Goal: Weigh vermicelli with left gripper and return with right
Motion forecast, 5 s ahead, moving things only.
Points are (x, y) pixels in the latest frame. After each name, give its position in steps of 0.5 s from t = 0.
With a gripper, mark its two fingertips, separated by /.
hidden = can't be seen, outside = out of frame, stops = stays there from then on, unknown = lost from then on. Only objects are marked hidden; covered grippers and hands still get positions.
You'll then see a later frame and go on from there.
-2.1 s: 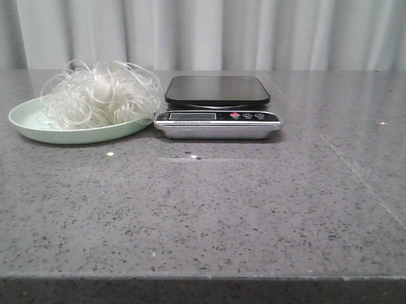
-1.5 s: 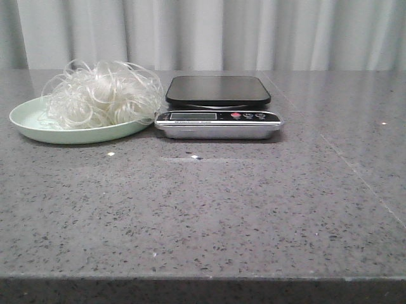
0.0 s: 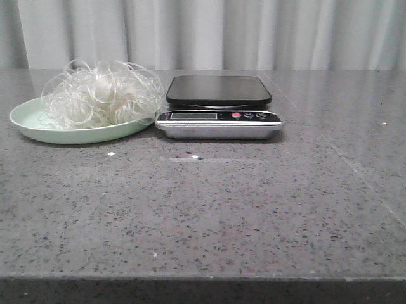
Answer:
white vermicelli bundle: (103, 96) (103, 98) (103, 99) (126, 93) (182, 77) (217, 68) (221, 68) stops
left gripper: outside outside outside (107, 78)/(147, 76) (163, 57)/(193, 55) (196, 44)/(220, 43) outside outside outside outside outside

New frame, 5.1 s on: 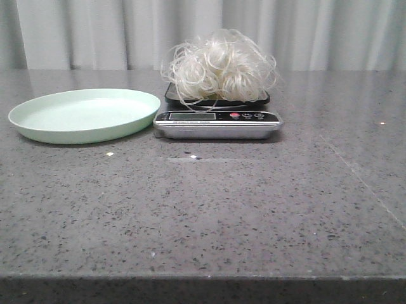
white vermicelli bundle: (221, 68) (221, 68) (221, 68) (221, 71) (218, 72) (149, 28) (99, 82) (92, 95) stops
right gripper: outside outside outside outside (200, 66)/(232, 58) outside (49, 60)/(102, 60) outside outside outside outside

